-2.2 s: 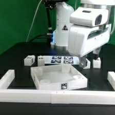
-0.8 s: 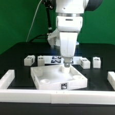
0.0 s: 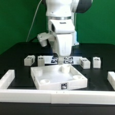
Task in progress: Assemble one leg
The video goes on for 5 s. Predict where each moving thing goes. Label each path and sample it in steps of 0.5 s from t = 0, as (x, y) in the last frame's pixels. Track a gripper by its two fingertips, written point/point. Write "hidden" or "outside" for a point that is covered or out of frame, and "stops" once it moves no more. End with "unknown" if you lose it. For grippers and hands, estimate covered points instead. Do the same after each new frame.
white square tabletop: (58, 78) (58, 78) (58, 78) (57, 78) (61, 78) (79, 81) (88, 83) (90, 83) stops
gripper: (60, 62)/(56, 56) (53, 69)/(49, 61) (52, 69)/(49, 64) (50, 67)/(50, 66) (51, 67)/(51, 66) (74, 69)/(74, 68) (85, 70)/(85, 70) (85, 73)/(84, 67) (86, 74)/(84, 65) (88, 57)/(90, 51) (85, 57)/(93, 52)

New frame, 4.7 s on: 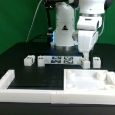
white table leg with markers: (97, 63) (97, 63) (97, 63) (97, 63) (97, 63) (97, 63) (97, 62) (100, 61) (102, 52) (105, 48) (107, 48)
gripper: (88, 58)/(90, 52) (85, 56)/(97, 53) (88, 55)/(103, 54) (89, 54)/(104, 53) (92, 54)/(106, 53) (93, 57)/(107, 56) (93, 59)/(107, 57) (97, 59)/(103, 58) (98, 55)/(105, 54) (102, 45)/(108, 44) (102, 45)/(109, 44)

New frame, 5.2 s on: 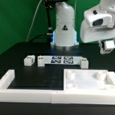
white table leg with markers: (107, 47) (104, 51) (106, 52) (109, 55) (112, 63) (112, 69) (112, 72) (111, 74) (111, 75) stops
gripper: (103, 45)/(111, 43) (100, 48)/(108, 47) (103, 51)/(112, 49) (103, 52)/(111, 50) (107, 63)/outside (105, 69)/(114, 67) (106, 70)/outside (105, 73)/(114, 71) (101, 74)/outside (99, 75)/outside (99, 71)/outside

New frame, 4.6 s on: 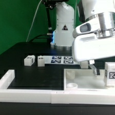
gripper: (99, 74)/outside (99, 71)/outside (99, 70)/outside (104, 69)/outside (106, 70)/outside (107, 70)/outside (108, 70)/outside (111, 69)/outside (106, 69)/outside (104, 72)/outside (103, 73)/outside

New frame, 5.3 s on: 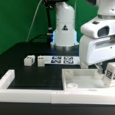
white table leg with markers: (112, 76) (111, 75) (110, 75) (109, 75) (111, 76) stops
gripper: (103, 73)/outside (106, 72)/(114, 69) (105, 72)/(114, 70) (106, 70)/outside (109, 70)/outside (103, 70)/outside (104, 72)/outside (106, 73)/outside (107, 72)/outside (105, 72)/(114, 72) (110, 71)/outside

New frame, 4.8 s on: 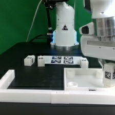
gripper: (108, 71)/outside (110, 71)/outside (103, 70)/outside (102, 72)/outside (106, 72)/outside (106, 70)/outside (110, 70)/outside (110, 69)/outside (100, 70)/outside (100, 72)/outside (106, 72)/outside

